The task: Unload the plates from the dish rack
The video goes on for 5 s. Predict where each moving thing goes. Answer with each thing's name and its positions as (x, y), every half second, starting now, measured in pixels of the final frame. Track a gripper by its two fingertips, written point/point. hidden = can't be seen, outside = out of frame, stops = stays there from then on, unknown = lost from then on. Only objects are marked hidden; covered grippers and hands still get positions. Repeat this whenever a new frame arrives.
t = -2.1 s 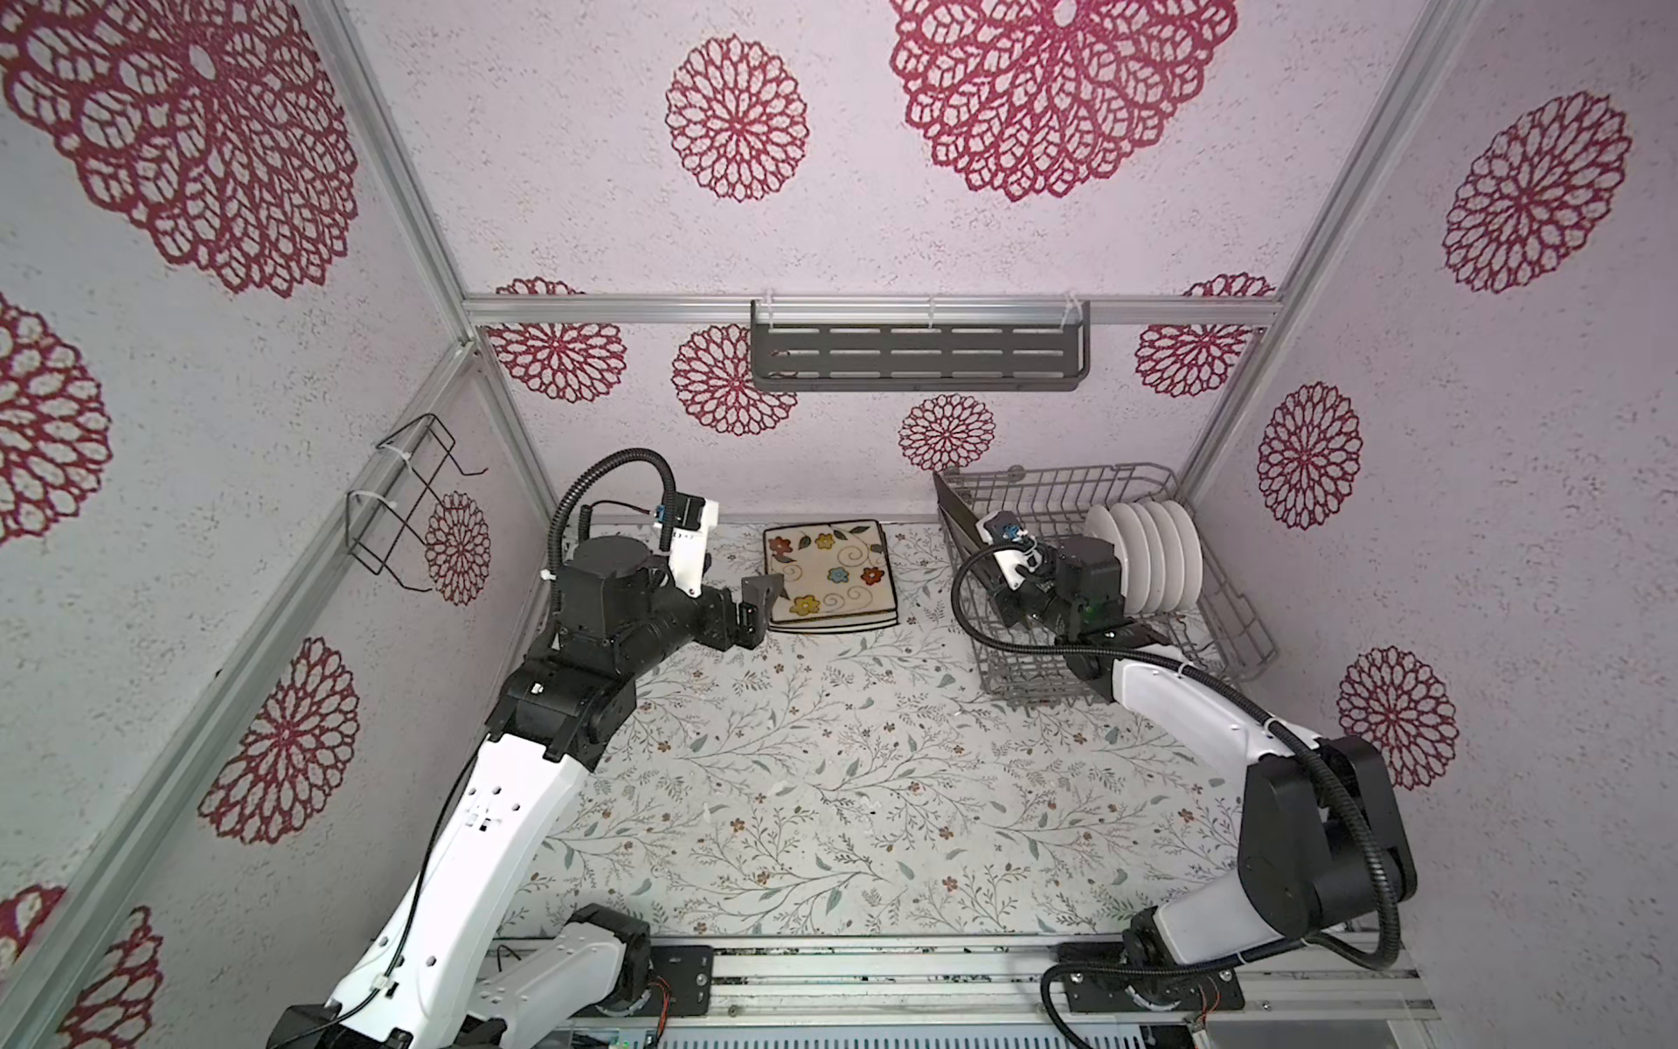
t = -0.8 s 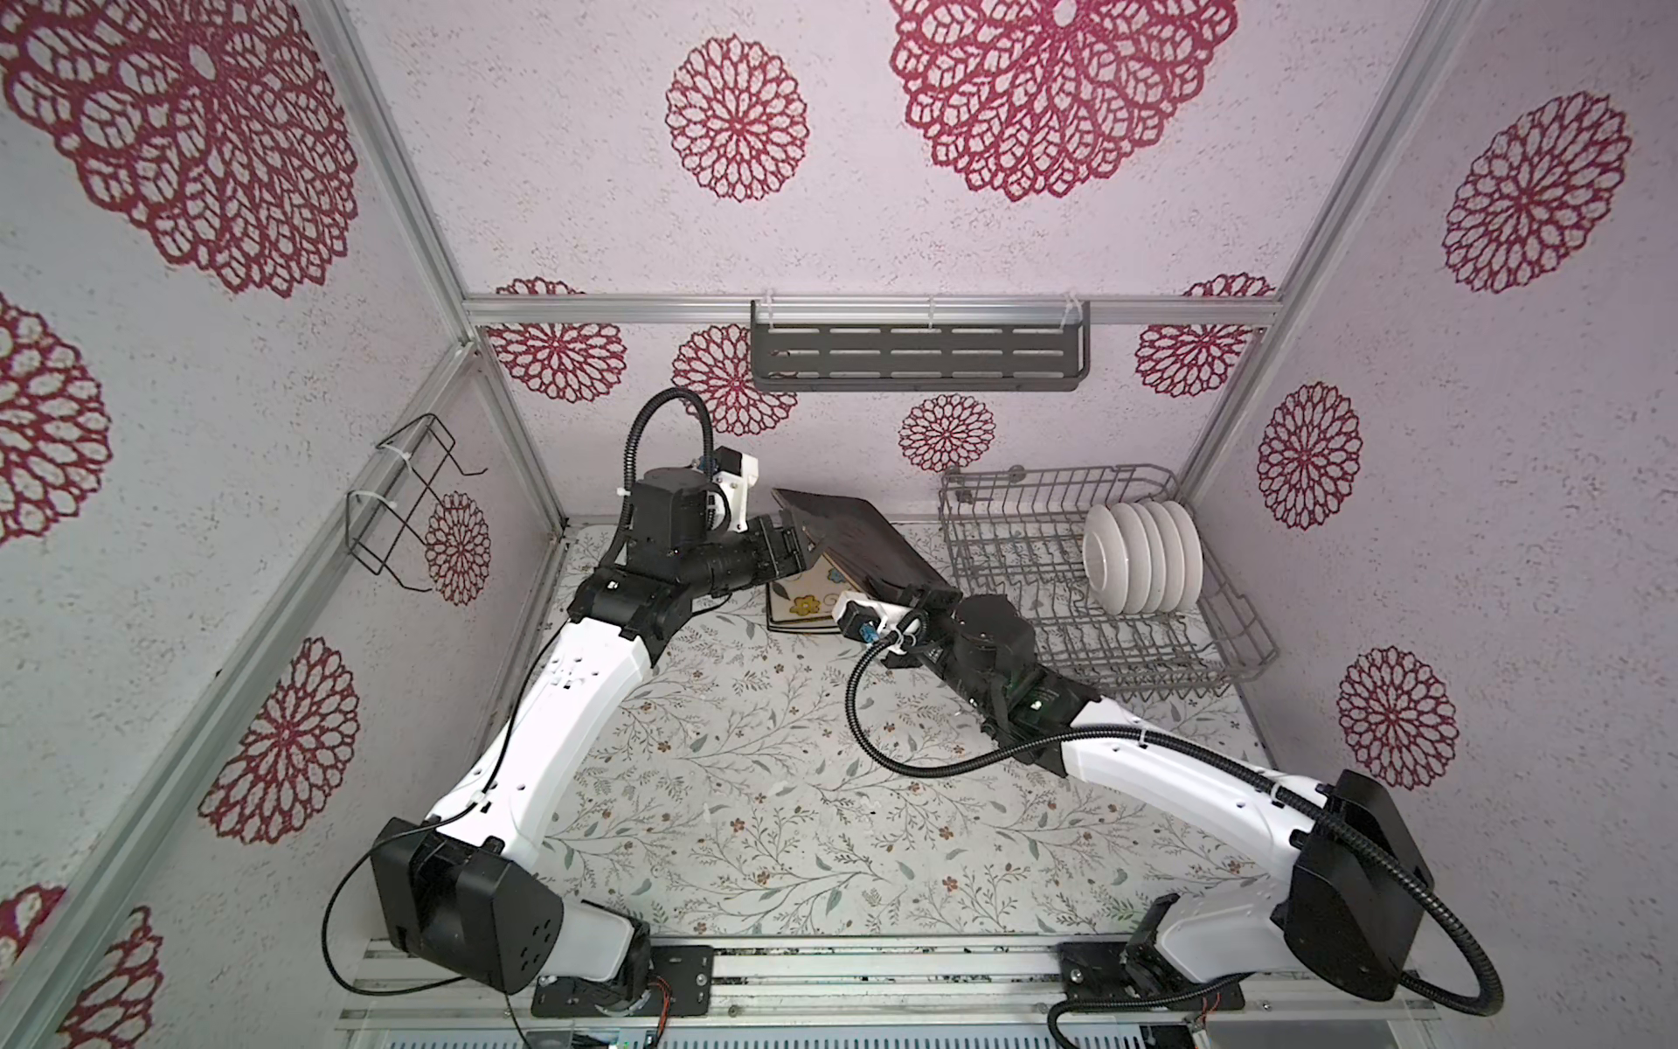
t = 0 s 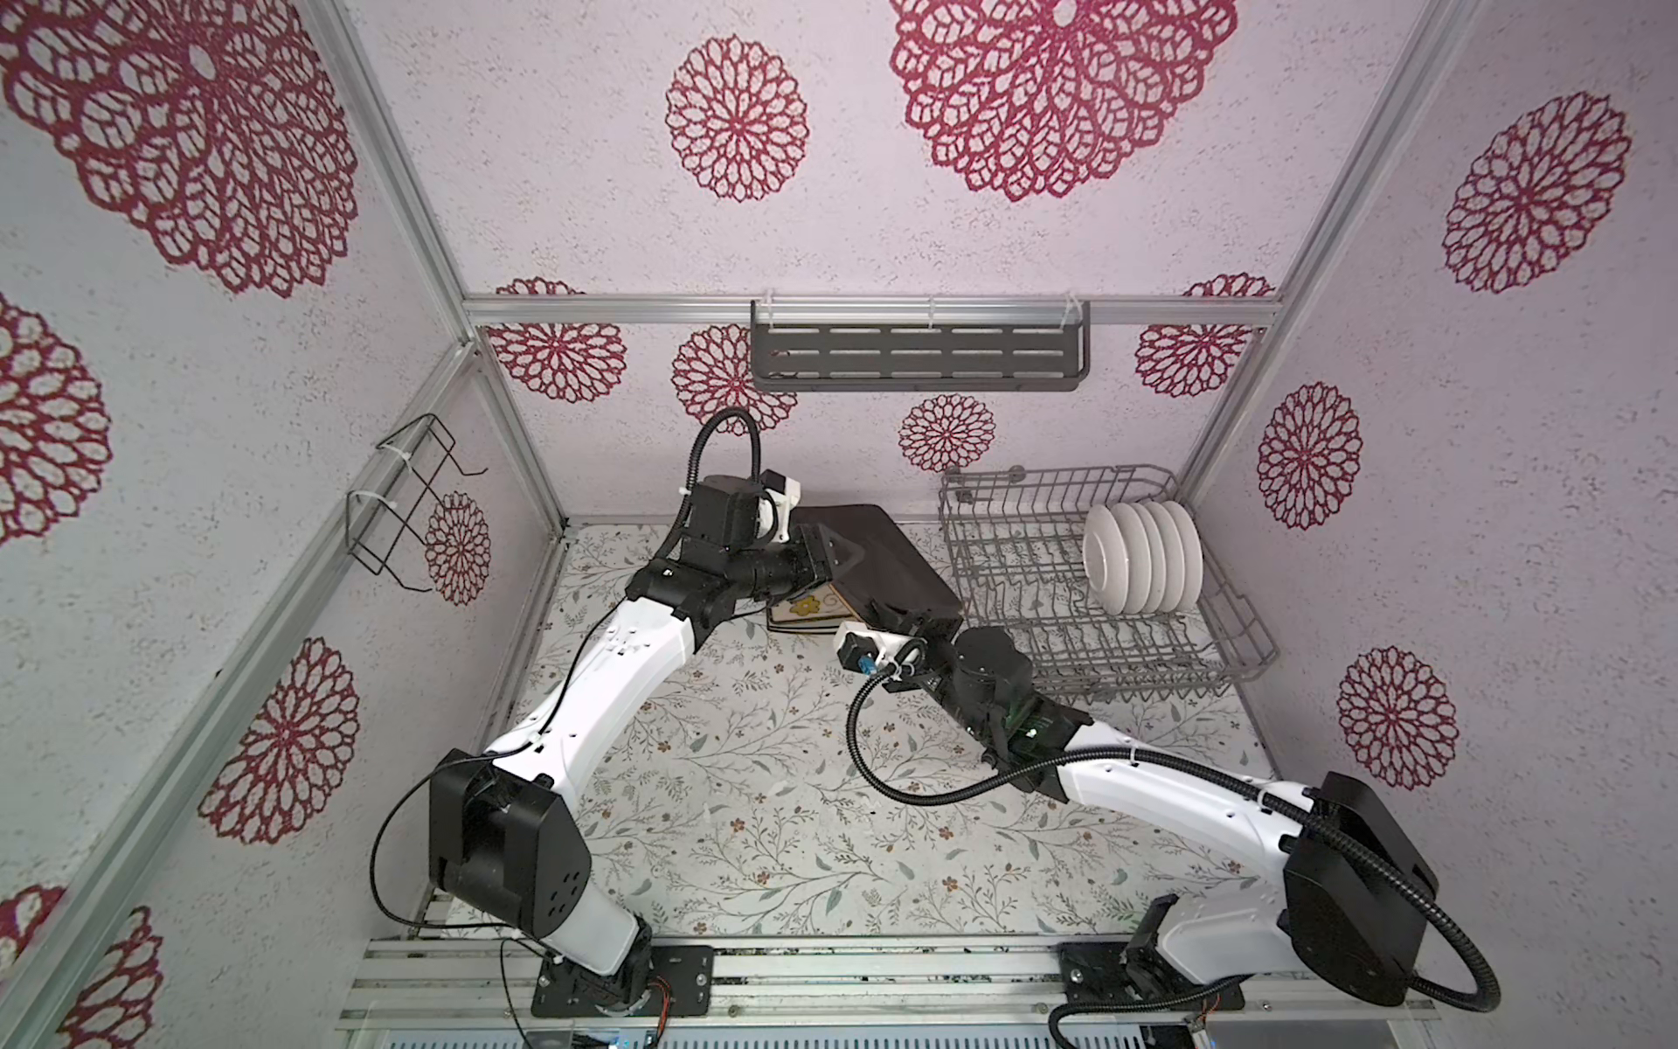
black square plate: (876, 559) (887, 559) (862, 546) (851, 552) (845, 564) (835, 559) (828, 552) stops
robot's left gripper: (839, 564)/(860, 551) (842, 576)/(855, 567) (821, 552)/(834, 545) (805, 556)/(818, 550) (803, 561)/(816, 557) (794, 552)/(806, 547) (786, 553)/(797, 547) stops
robot's right gripper: (867, 608)/(871, 599) (871, 614)/(875, 604) (863, 629)/(903, 562) (953, 599)/(1020, 541) (977, 597)/(1045, 548) (978, 589)/(1045, 543) (970, 589)/(1034, 546) (966, 581)/(1028, 538) (961, 579)/(1021, 537) stops

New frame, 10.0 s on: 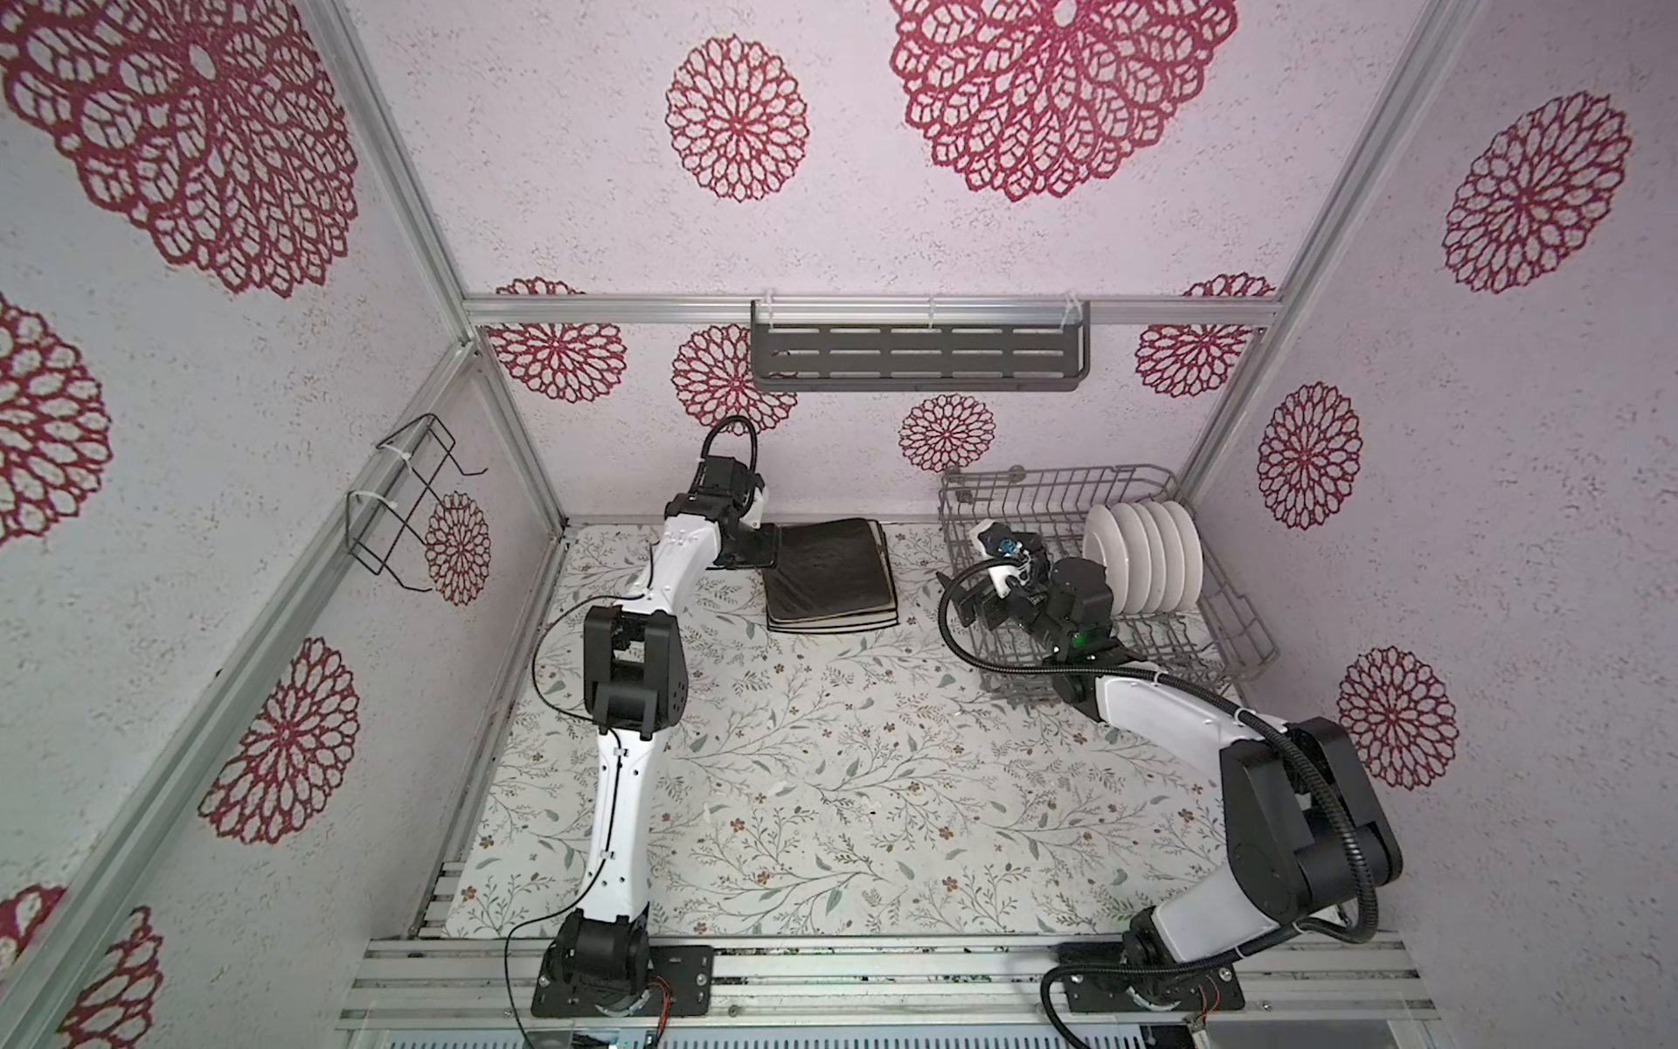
robot's left gripper: (758, 554)/(783, 554) (744, 556)/(795, 555) (759, 558)/(809, 558) (766, 559)/(815, 559) (747, 558)/(800, 560) (731, 526)/(793, 537) (685, 585)/(755, 607) (664, 660)/(735, 686) (659, 702)/(729, 746) (700, 717)/(759, 775) (713, 721)/(767, 781)
robot's right gripper: (941, 574)/(994, 534) (939, 573)/(992, 533) (939, 573)/(991, 533) (938, 573)/(991, 533) (955, 547)/(1013, 516) (1097, 521)/(1168, 516) (1107, 553)/(1173, 546) (1110, 566)/(1175, 559) (1108, 566)/(1163, 560) (1100, 566)/(1144, 561) (1096, 577)/(1130, 573)

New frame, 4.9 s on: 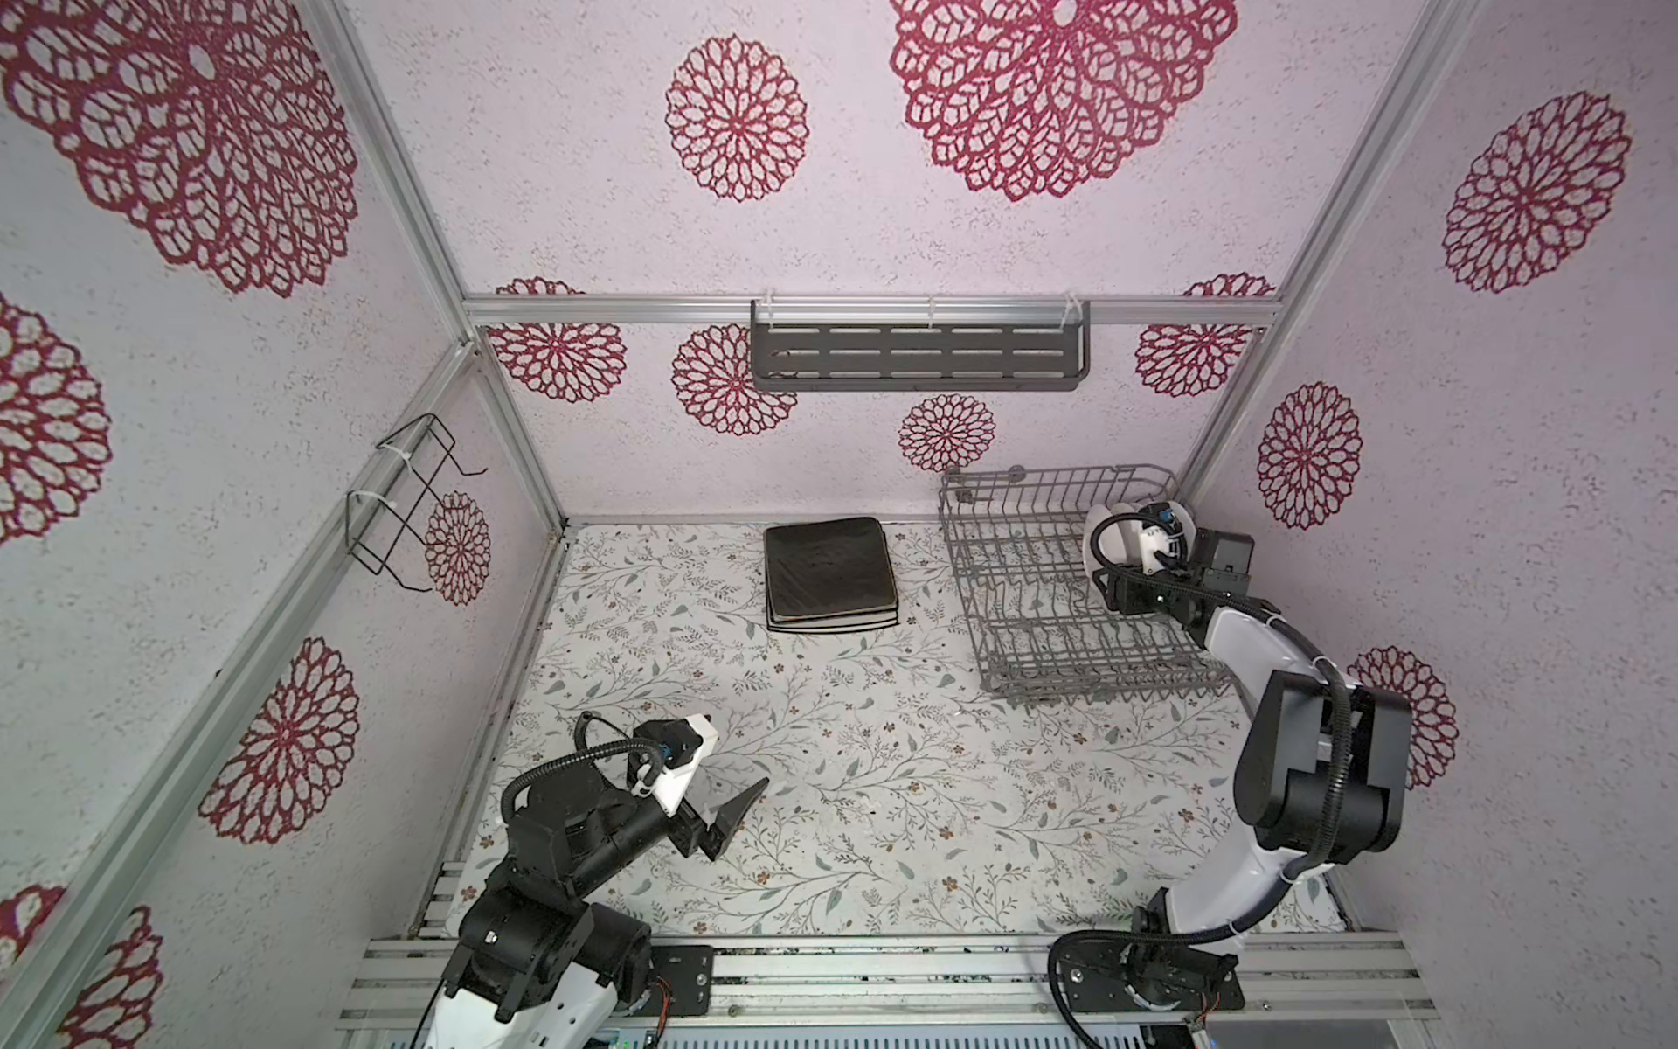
white round plate with green rim: (1106, 559) (1106, 559) (1106, 559) (1106, 561) (1109, 561) (1109, 549) (1102, 519) (992, 510) (905, 588) (862, 659) (860, 703)
robot's right gripper: (1097, 575)/(1133, 571) (1100, 576)/(1123, 573) (1104, 572)/(1118, 570) (1110, 571)/(1117, 570) (1106, 571)/(1110, 570) (1107, 560)/(1111, 559) (1108, 532)/(1111, 531) (1005, 545)/(1009, 541) (930, 641)/(932, 636) (892, 700)/(892, 695) (893, 745)/(892, 740)

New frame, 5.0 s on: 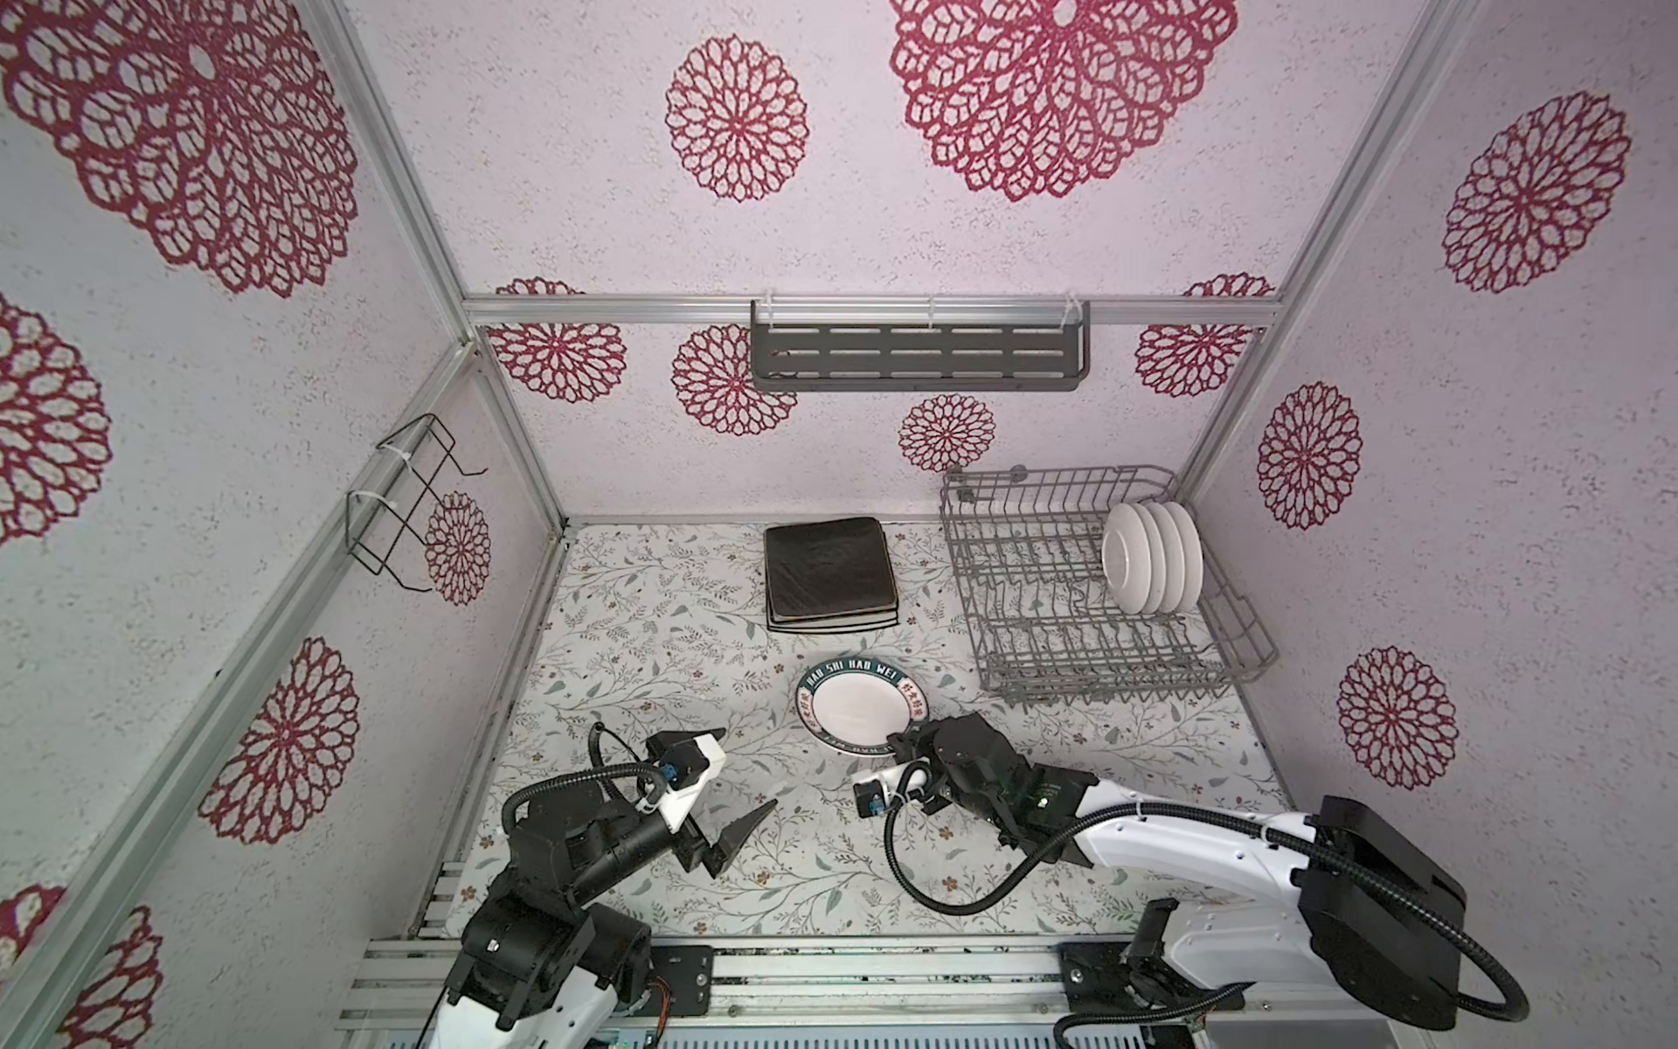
robot's right gripper: (892, 742)/(891, 738) (893, 750)/(892, 746) (896, 760)/(895, 755) (896, 770)/(889, 750) (898, 786)/(886, 756) (887, 798)/(876, 726) (946, 515)/(1015, 469) (1092, 503)/(1156, 499) (1112, 528)/(1158, 531) (1135, 534)/(1155, 536) (1134, 547)/(1149, 549)

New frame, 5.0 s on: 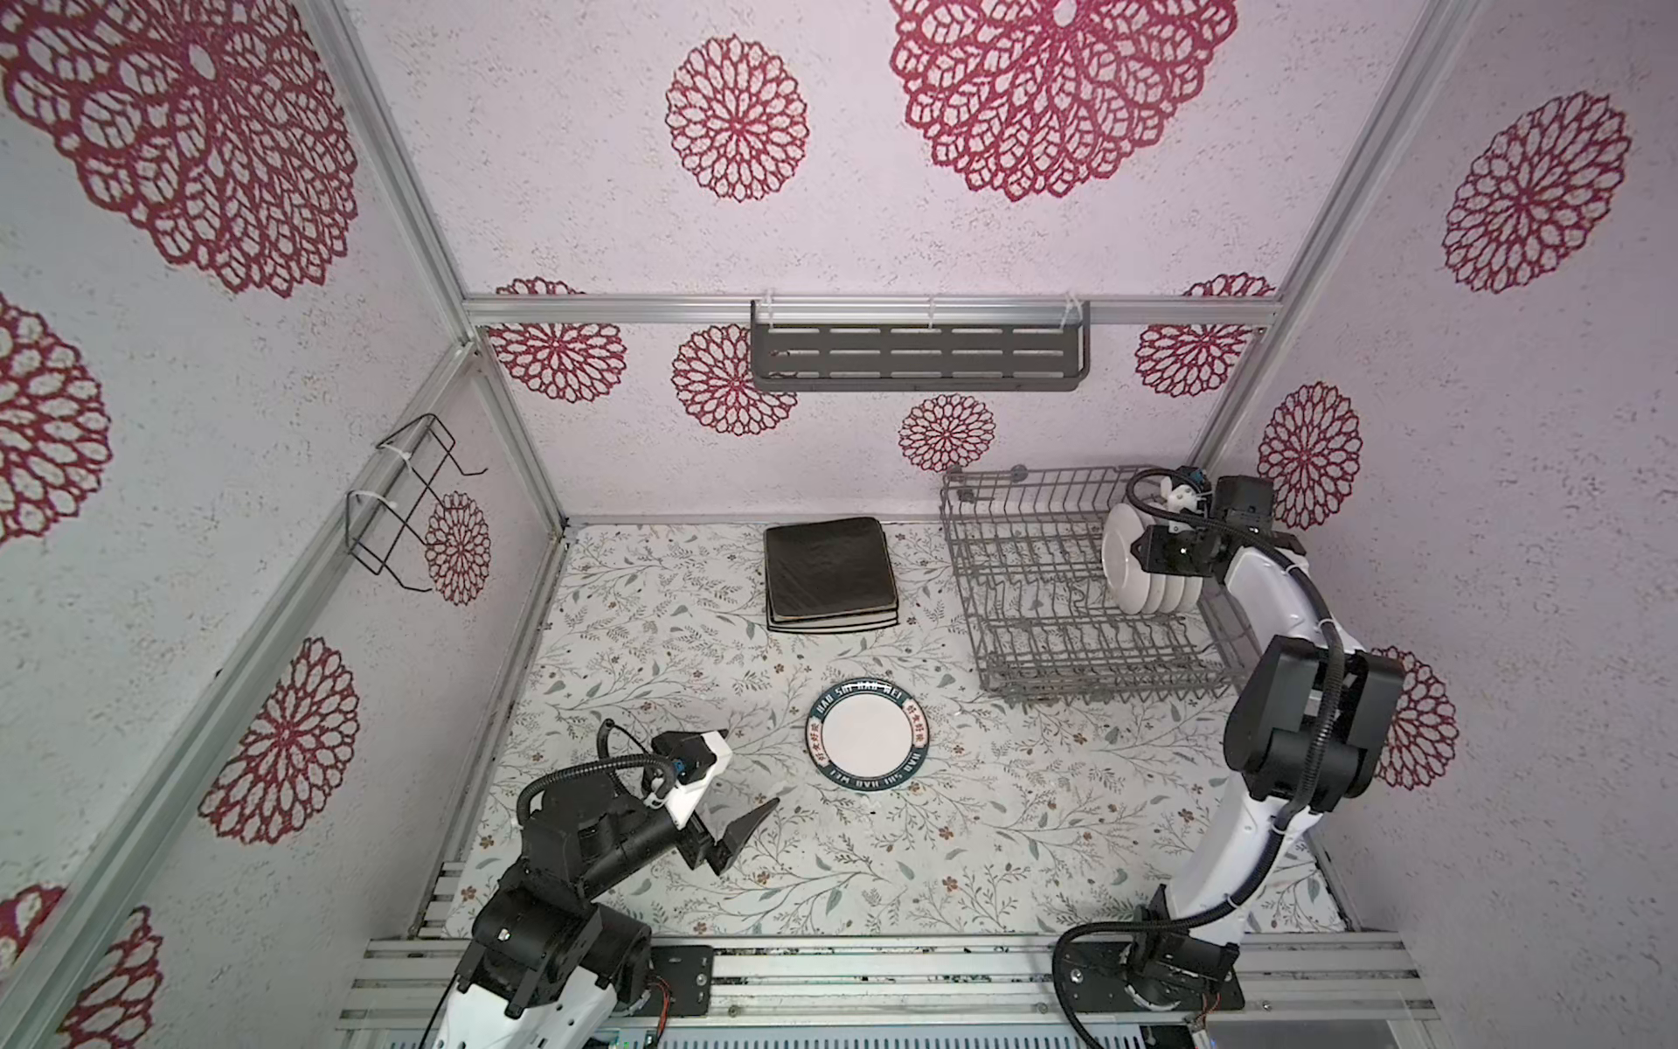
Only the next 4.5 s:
white round plate with green rim: (1125, 559) (1127, 559) (1127, 559) (1122, 551) (1122, 535) (1051, 520) (988, 524) (944, 573) (900, 622) (865, 661)
robot's right gripper: (1134, 547)/(1149, 549) (1138, 550)/(1145, 551) (1136, 549)/(1140, 550) (1128, 541)/(1132, 541) (1119, 522)/(1122, 522) (1045, 516)/(1048, 515) (974, 522)/(977, 520) (894, 608)/(896, 605) (878, 686)/(878, 682) (873, 717)/(873, 713)

